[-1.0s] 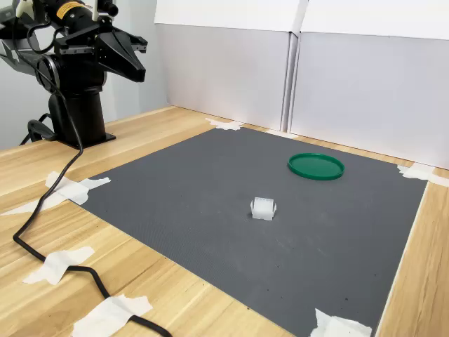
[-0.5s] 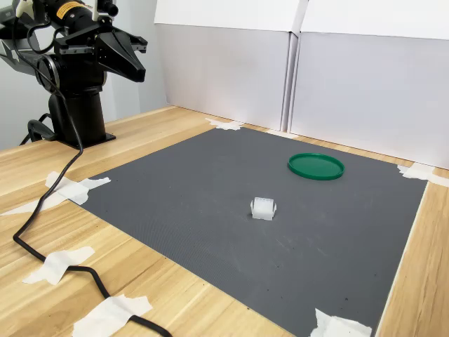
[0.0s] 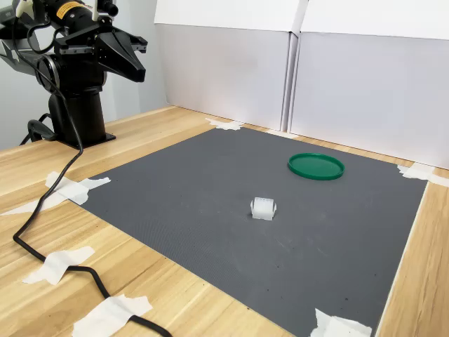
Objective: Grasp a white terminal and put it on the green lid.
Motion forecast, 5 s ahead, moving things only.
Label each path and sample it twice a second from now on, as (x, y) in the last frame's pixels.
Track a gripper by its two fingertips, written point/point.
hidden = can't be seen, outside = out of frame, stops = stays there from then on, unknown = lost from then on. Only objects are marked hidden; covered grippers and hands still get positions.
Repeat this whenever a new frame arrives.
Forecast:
black robot gripper: (140, 78)/(143, 76) (140, 78)/(143, 76) (152, 69)/(155, 67) (164, 60)/(168, 58) (186, 55)/(189, 53) (214, 53)/(217, 50) (240, 68)/(242, 65) (246, 125)/(247, 122) (249, 167)/(250, 161) (257, 195)/(259, 183) (259, 212)/(262, 197)

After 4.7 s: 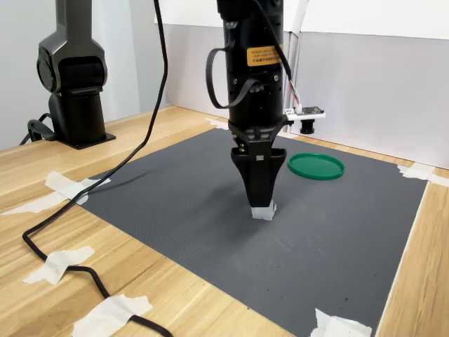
white terminal block: (263, 209) (263, 209) (263, 209) (262, 189) (281, 138) (306, 120) (314, 141) (313, 155) stops
black robot gripper: (260, 206)/(262, 192) (259, 215)/(262, 201) (257, 222)/(261, 209) (256, 200)/(260, 190) (279, 147)/(276, 141) (306, 129)/(301, 124) (311, 149)/(309, 144) (312, 162)/(306, 155) (302, 136)/(294, 130) (283, 91)/(275, 87) (207, 29)/(204, 27)

